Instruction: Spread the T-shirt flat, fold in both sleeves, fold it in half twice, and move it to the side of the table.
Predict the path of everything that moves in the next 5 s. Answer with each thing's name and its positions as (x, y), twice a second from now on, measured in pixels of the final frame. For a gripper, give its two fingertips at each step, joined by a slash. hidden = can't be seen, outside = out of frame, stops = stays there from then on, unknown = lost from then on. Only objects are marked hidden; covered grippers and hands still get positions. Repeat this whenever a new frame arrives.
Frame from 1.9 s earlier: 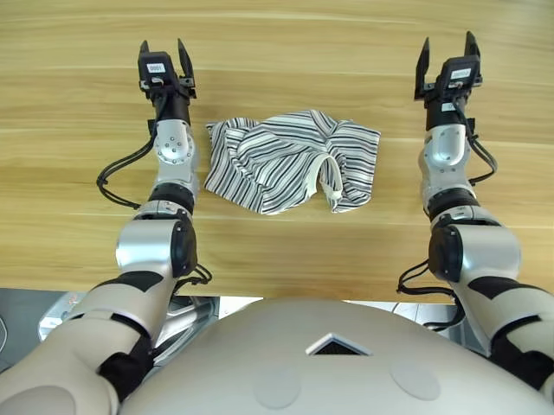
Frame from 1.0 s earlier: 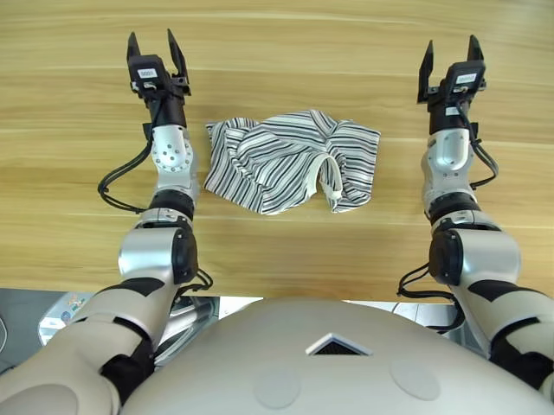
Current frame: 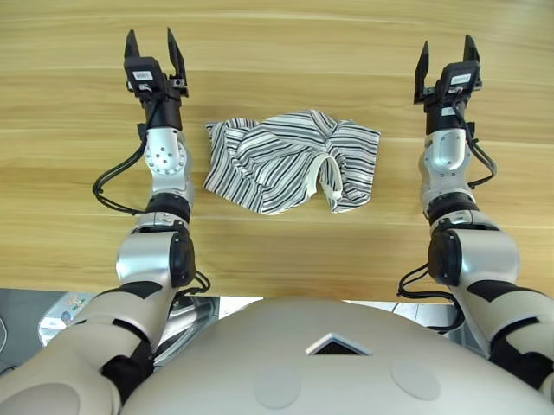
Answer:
black and white striped T-shirt: (293, 162) (293, 162) (293, 162) (293, 162) (293, 162) (293, 162) (293, 162) (293, 162) (292, 162) (323, 198) (310, 155)
left gripper: (132, 29)/(169, 27) (199, 83)/(233, 112) (230, 149)/(249, 177) (251, 192)/(257, 218) (258, 195)/(260, 219) (262, 190)/(262, 214) (256, 181)/(256, 206) (258, 186)/(257, 190) (229, 180)/(229, 183) (203, 171)/(202, 177) (202, 78)/(204, 84)
right gripper: (427, 41)/(467, 35) (424, 105)/(462, 73) (388, 166)/(407, 138) (365, 202)/(373, 173) (360, 203)/(367, 172) (356, 206)/(362, 177) (356, 206)/(359, 184) (357, 200)/(357, 196) (386, 173)/(385, 169) (468, 166)/(465, 159) (423, 88)/(424, 82)

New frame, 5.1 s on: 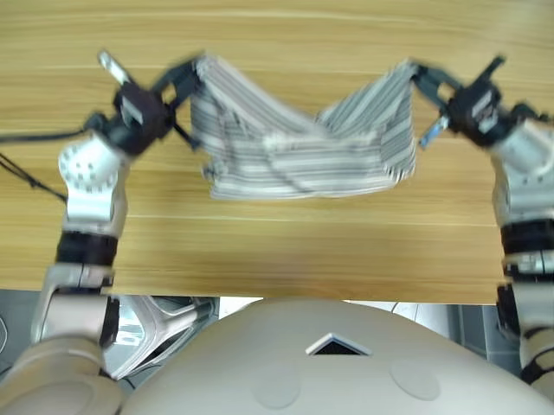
black and white striped T-shirt: (305, 143) hidden (295, 126) (297, 143) stops
left gripper: (203, 55)/(206, 61) outside (215, 188)/(216, 192) (208, 198)/(209, 206) (175, 184)/(193, 206) (143, 136)/(177, 168) (155, 162)/(172, 193) (171, 166)/(182, 197) (181, 160)/(190, 182) (200, 163)/(205, 179) (218, 167)/(220, 176)
right gripper: (408, 69)/(409, 63) outside (381, 186)/(381, 182) (385, 215)/(386, 205) (410, 209)/(429, 183) (393, 180)/(415, 148) (380, 176)/(402, 148) (379, 179)/(400, 150) (377, 180)/(399, 153) (376, 181)/(397, 154) (375, 182)/(395, 156)

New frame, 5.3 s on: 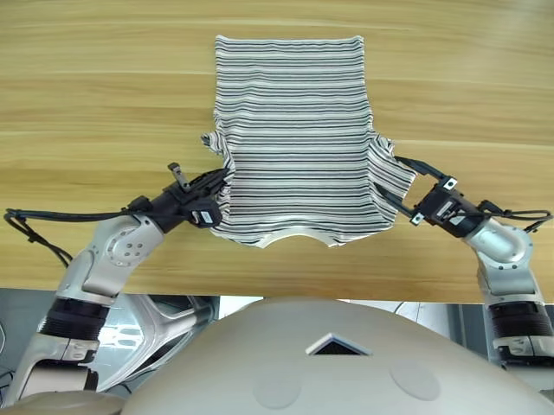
black and white striped T-shirt: (300, 145) (301, 145) (299, 147) (297, 149) (297, 150) (297, 150) (297, 149) (295, 149) (292, 148) stops
left gripper: (229, 169)/(229, 174) (234, 177)/(233, 190) (229, 159)/(237, 178) (219, 128)/(237, 151) (217, 115)/(237, 138) (226, 119)/(244, 142) (233, 124)/(251, 146) (236, 124)/(254, 146) (238, 124)/(256, 146) (240, 124)/(259, 146) (212, 127)/(229, 149)
right gripper: (374, 182)/(394, 156) (373, 182)/(393, 156) (399, 177)/(418, 152) (420, 174)/(437, 151) (409, 176)/(423, 154) (406, 173)/(414, 157) (405, 169)/(405, 164) (393, 171)/(393, 166) (367, 180)/(369, 173) (342, 188)/(345, 180) (357, 181)/(365, 168)

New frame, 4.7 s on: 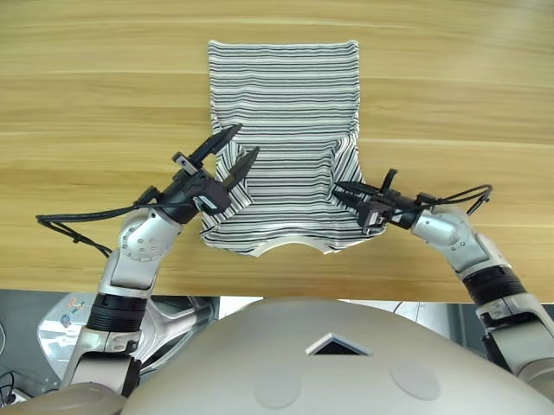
black and white striped T-shirt: (288, 148) (288, 148) (288, 148) (288, 148) (289, 148) (290, 148) (290, 148) (291, 147) (294, 139) (297, 131) (297, 120)
left gripper: (241, 124)/(260, 146) (192, 129)/(208, 150) (177, 174)/(187, 192) (198, 207)/(204, 228) (219, 208)/(218, 231) (227, 215)/(225, 230) (231, 222)/(230, 228) (231, 216)/(230, 219) (225, 175)/(226, 178) (220, 133)/(222, 138) (212, 97)/(215, 102)
right gripper: (332, 192)/(335, 183) (374, 174)/(384, 158) (409, 187)/(420, 170) (388, 207)/(394, 191) (382, 220)/(382, 202) (379, 223)/(378, 204) (376, 223)/(376, 205) (375, 205)/(374, 202) (379, 159)/(380, 155) (383, 113)/(385, 108) (379, 74)/(383, 68)

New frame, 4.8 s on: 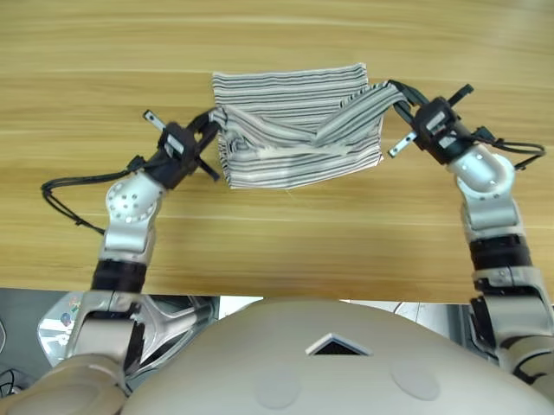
black and white striped T-shirt: (299, 126) (294, 112) (293, 112) (294, 113) (304, 117) (343, 133) (410, 157) (409, 156) (391, 152) (373, 147) (348, 155)
left gripper: (216, 108)/(220, 113) (204, 81)/(208, 85) (158, 69)/(187, 70) (121, 56)/(170, 55) (122, 40)/(174, 33) (129, 28)/(184, 21) (204, 38)/(251, 68) (338, 126)/(343, 183) (316, 118)/(330, 166) (294, 109)/(317, 150) (278, 116)/(309, 151)
right gripper: (386, 86)/(389, 80) (368, 56)/(374, 49) (319, 84)/(340, 61) (284, 109)/(317, 76) (301, 126)/(339, 100) (349, 152)/(391, 134) (410, 103)/(452, 89) (473, 43)/(517, 46) (474, 27)/(520, 30) (476, 11)/(523, 14) (464, 23)/(511, 23)

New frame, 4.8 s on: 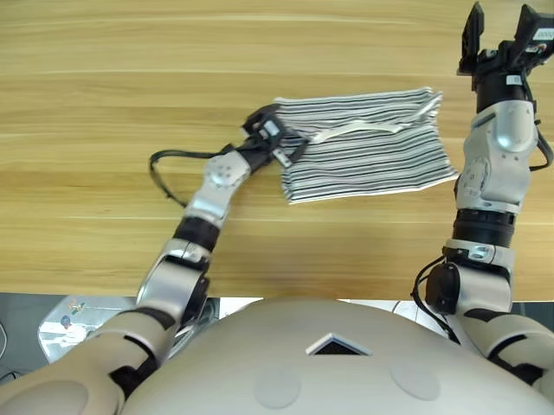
black and white striped T-shirt: (363, 144) (326, 171) (304, 186) (301, 184) (295, 178) (295, 178) (295, 178) (289, 179) (277, 182) (272, 185) (272, 185)
left gripper: (280, 104)/(309, 140) (275, 136)/(310, 168) (273, 147)/(307, 182) (252, 123)/(285, 159) (196, 94)/(244, 118) (231, 129)/(259, 165) (288, 142)/(303, 185) (287, 136)/(313, 167) (246, 143)/(290, 155) (226, 160)/(267, 171) (211, 193)/(232, 220)
right gripper: (477, 2)/(525, 4) (445, 55)/(491, 51) (420, 87)/(464, 78) (410, 87)/(454, 77) (409, 88)/(452, 79) (373, 128)/(409, 105) (346, 151)/(377, 119) (343, 147)/(375, 115) (346, 145)/(380, 114) (348, 163)/(376, 132) (355, 203)/(370, 173)

